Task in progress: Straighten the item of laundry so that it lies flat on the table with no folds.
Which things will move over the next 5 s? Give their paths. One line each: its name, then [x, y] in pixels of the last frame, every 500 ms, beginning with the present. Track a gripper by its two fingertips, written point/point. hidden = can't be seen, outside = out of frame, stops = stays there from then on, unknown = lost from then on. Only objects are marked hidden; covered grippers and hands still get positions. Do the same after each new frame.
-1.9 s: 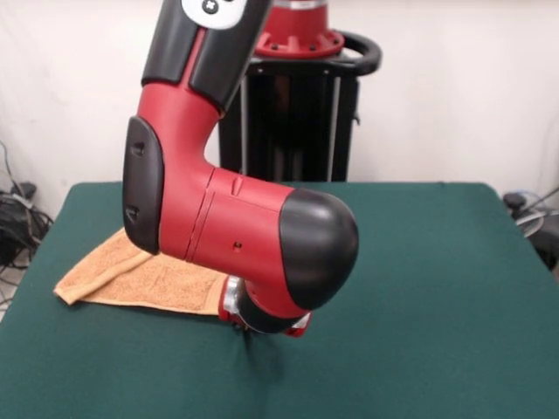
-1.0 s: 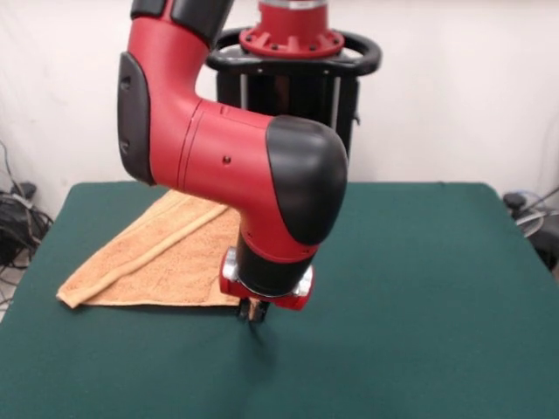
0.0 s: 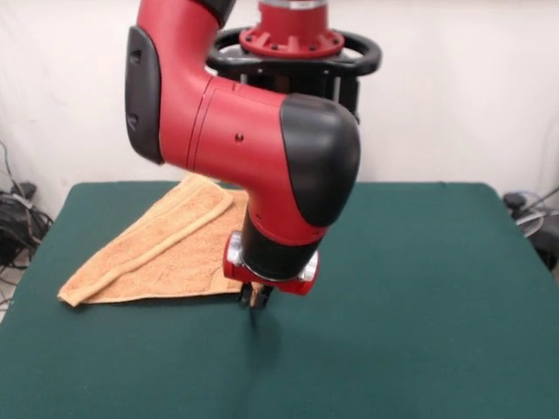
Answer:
orange towel: [185, 249] [190, 254] [243, 303] [305, 344] [321, 354] [316, 350] [306, 343] [300, 339] stops
gripper: [254, 305]/[254, 305] [265, 296]/[265, 296] [353, 332]/[353, 332] [468, 413]/[458, 412] outside outside [388, 362]/[357, 352] [302, 312]/[272, 299] [289, 302]/[258, 288] [275, 304]/[275, 304] [279, 305]/[279, 305]

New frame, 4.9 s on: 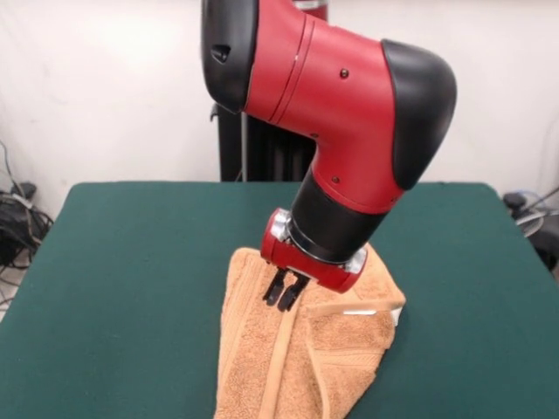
gripper: [277, 305]/[277, 305] [300, 310]/[269, 298] [302, 315]/[272, 303] [302, 315]/[272, 304] [316, 360]/[283, 350] [305, 363]/[272, 353] [301, 351]/[269, 343] [196, 324]/[171, 316] [164, 302]/[141, 295] [219, 289]/[192, 284] [182, 287]/[157, 288]

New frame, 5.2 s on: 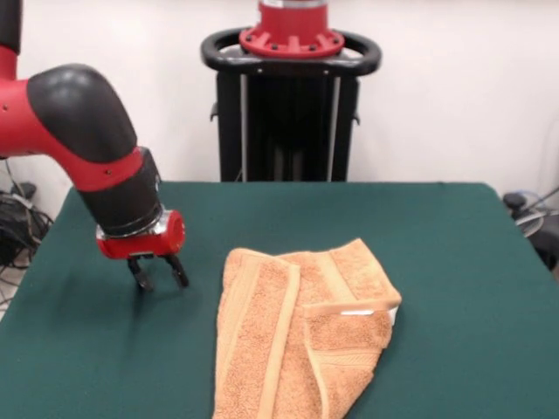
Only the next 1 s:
gripper: [182, 285]/[156, 288] [183, 284]/[156, 287] [168, 282]/[143, 285]

